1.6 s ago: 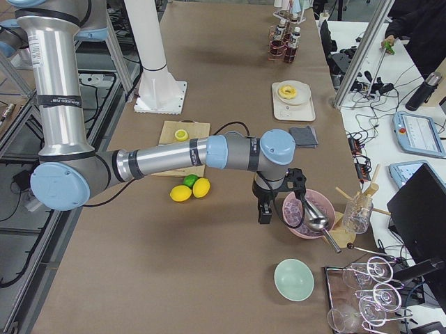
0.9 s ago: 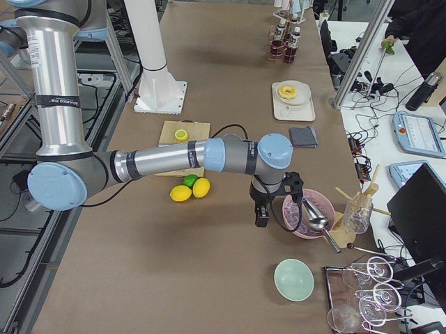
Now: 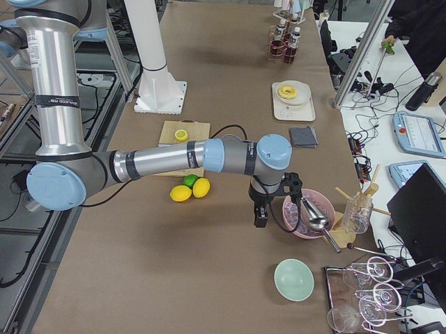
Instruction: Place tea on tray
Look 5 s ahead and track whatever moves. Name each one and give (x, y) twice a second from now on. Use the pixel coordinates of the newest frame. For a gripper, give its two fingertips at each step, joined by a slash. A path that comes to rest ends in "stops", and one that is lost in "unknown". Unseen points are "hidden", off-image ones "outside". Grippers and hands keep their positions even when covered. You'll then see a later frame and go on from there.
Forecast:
robot's left gripper: outside outside outside outside outside outside outside outside/(261, 0) (266, 9)/(265, 15) (276, 11)/(277, 19) (280, 13)/(280, 21)

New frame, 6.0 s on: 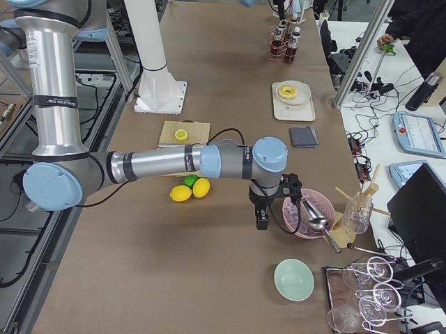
tea bottle with white cap: (278, 38) (278, 38) (278, 38) (278, 38) (278, 32) (279, 27) (271, 28) (262, 30) (254, 33) (248, 50) (241, 67)
robot's left gripper: (284, 18)/(283, 24) (283, 18)/(283, 25) (283, 19)/(283, 25) (283, 20)/(283, 24) (284, 20)/(284, 23) (284, 10)/(284, 12) outside outside (260, 9)/(260, 12) (248, 31)/(248, 34) (242, 48)/(242, 52)

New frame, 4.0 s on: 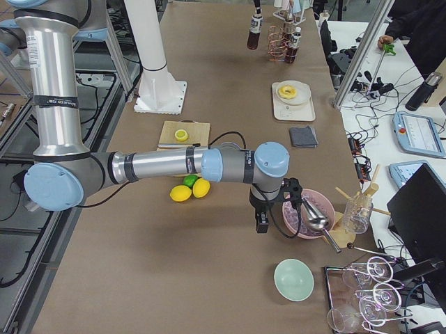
tea bottle with white cap: (254, 32) (248, 49) (242, 66) (238, 77) (237, 83) stops
robot's left gripper: (261, 9)/(261, 11) (248, 30)/(249, 33) (242, 48)/(243, 51) (240, 60)/(240, 63) (238, 67)/(238, 70) (237, 69)/(237, 73) (239, 60)/(238, 69) (248, 49)/(248, 58) (255, 44)/(255, 53) (253, 24)/(252, 34) outside/(251, 2)
robot's right gripper: (257, 204)/(259, 229) (257, 204)/(259, 229) (257, 204)/(259, 228) (257, 203)/(260, 228) (257, 204)/(259, 229) (257, 204)/(259, 229) (258, 204)/(261, 228) (260, 202)/(263, 227) (265, 188)/(268, 212) (264, 147)/(266, 168) (256, 104)/(256, 121)

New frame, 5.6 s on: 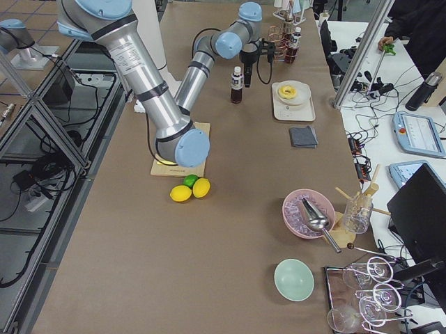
tea bottle with white cap: (236, 86) (236, 86) (236, 86) (236, 86) (236, 86) (236, 86) (237, 86) (241, 84) (260, 82) (275, 84) (285, 91)
robot's right gripper: (244, 64)/(244, 77) (239, 60)/(239, 71) (238, 62)/(238, 73) (239, 63)/(239, 74) (239, 66)/(239, 75) (240, 67)/(240, 75) (240, 70)/(240, 74) (243, 67)/(243, 71) (259, 62)/(259, 66) (289, 67)/(290, 71) (307, 74)/(308, 78)

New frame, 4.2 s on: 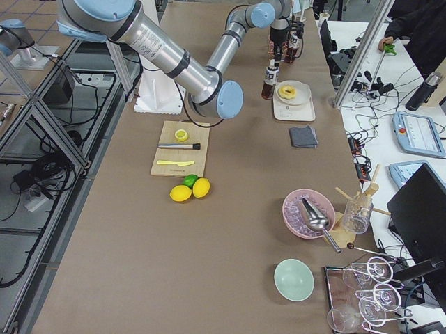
tea bottle with white cap: (270, 81) (280, 87) (291, 94) (300, 100) stops
robot's right gripper: (274, 63)/(274, 67) (301, 71)/(301, 75) (310, 78)/(310, 83) (308, 83)/(309, 87) (306, 84)/(307, 88) (306, 77)/(308, 87) (299, 63)/(301, 75) (275, 72)/(276, 83) (267, 119)/(274, 130) (263, 177)/(275, 195) (244, 218)/(252, 242)

